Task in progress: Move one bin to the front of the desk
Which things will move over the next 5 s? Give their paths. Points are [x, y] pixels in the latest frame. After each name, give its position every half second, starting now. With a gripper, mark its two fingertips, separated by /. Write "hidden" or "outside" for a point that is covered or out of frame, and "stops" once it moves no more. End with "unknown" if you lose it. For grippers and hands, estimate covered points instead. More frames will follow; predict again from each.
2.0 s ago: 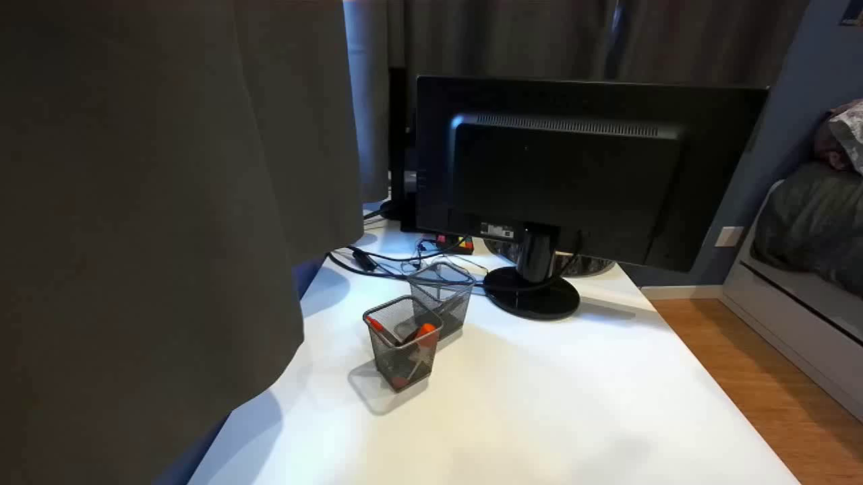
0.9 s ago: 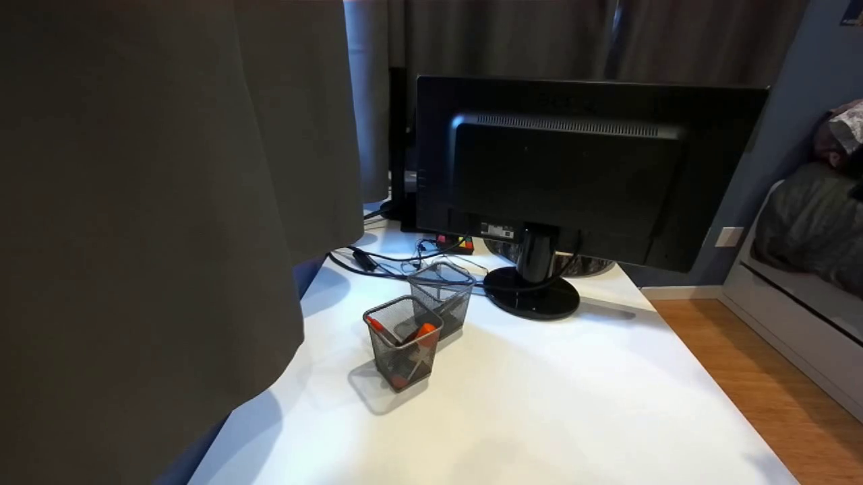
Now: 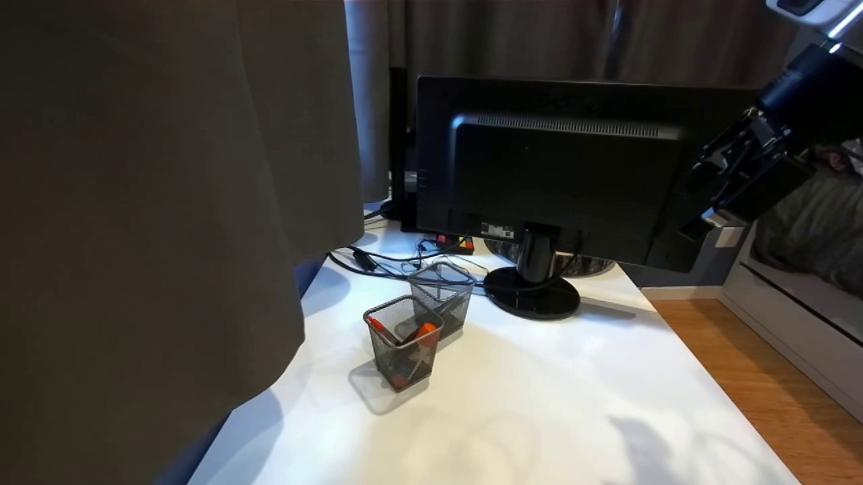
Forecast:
gripper: [679, 194]/[683, 232] [597, 228]/[587, 257] [561, 233]/[543, 256] [552, 235]/[532, 256] [513, 262]/[483, 280] [466, 299]/[428, 319] [466, 307]/[423, 323] [474, 311]/[436, 319] [466, 310]/[428, 317] [455, 309]/[427, 314] [438, 314]/[434, 314]

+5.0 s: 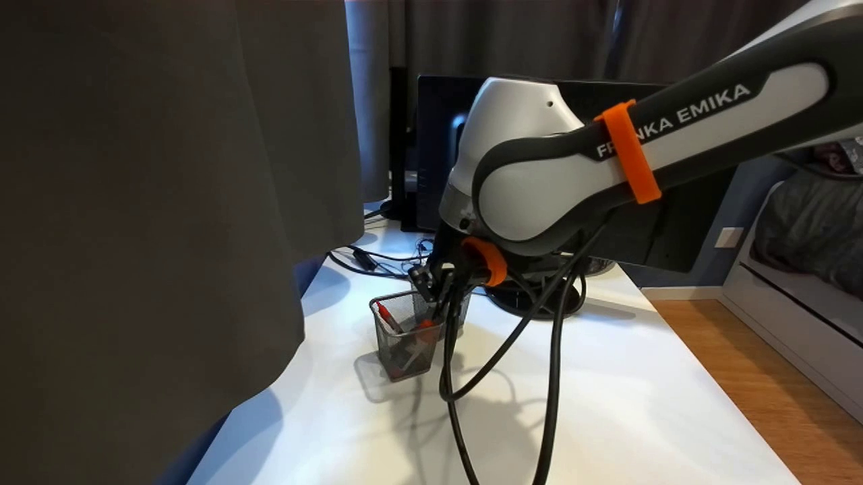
mesh bin with pens and glue stick: [407, 334] [436, 323] [464, 312] [532, 312] [680, 333] [735, 310] [790, 287] [802, 289] [819, 299] [820, 299] [806, 326]
gripper: [438, 314]/[434, 314] [421, 308]/[418, 309] [445, 273]/[443, 274] [542, 281]/[541, 282] [687, 297]/[687, 298] [799, 269]/[801, 270] [802, 255]/[803, 255] [805, 260]/[806, 260] [824, 266]/[827, 267] [825, 266]/[829, 266] [812, 295]/[815, 296]

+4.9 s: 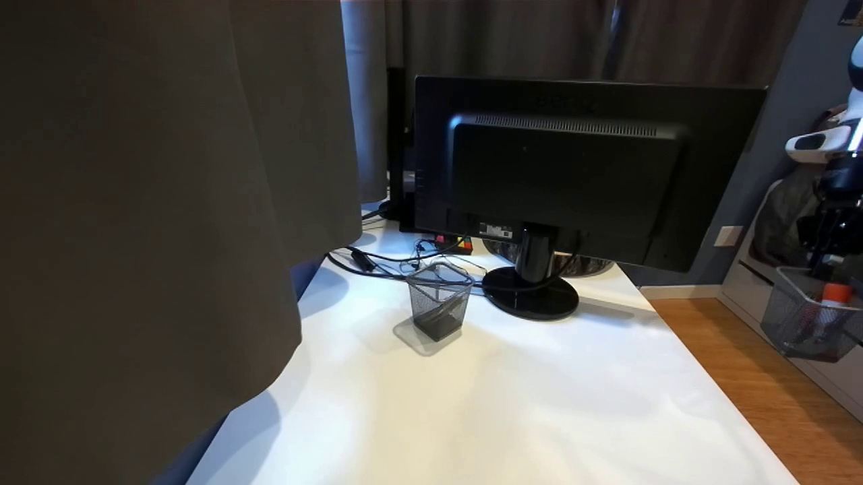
mesh bin with pens and glue stick: [816, 313] [745, 412] [715, 433] [710, 411] [742, 418] [775, 426] [786, 407] [765, 387] [754, 408] stops
gripper: [818, 281]/[821, 282] [736, 372]/[739, 374] [704, 395]/[707, 397] [707, 369]/[710, 372] [780, 399]/[784, 402] [795, 402]/[801, 404] [772, 357]/[777, 359] [750, 346]/[754, 348] [739, 364]/[743, 365] [738, 363]/[743, 366] [725, 357]/[759, 375]

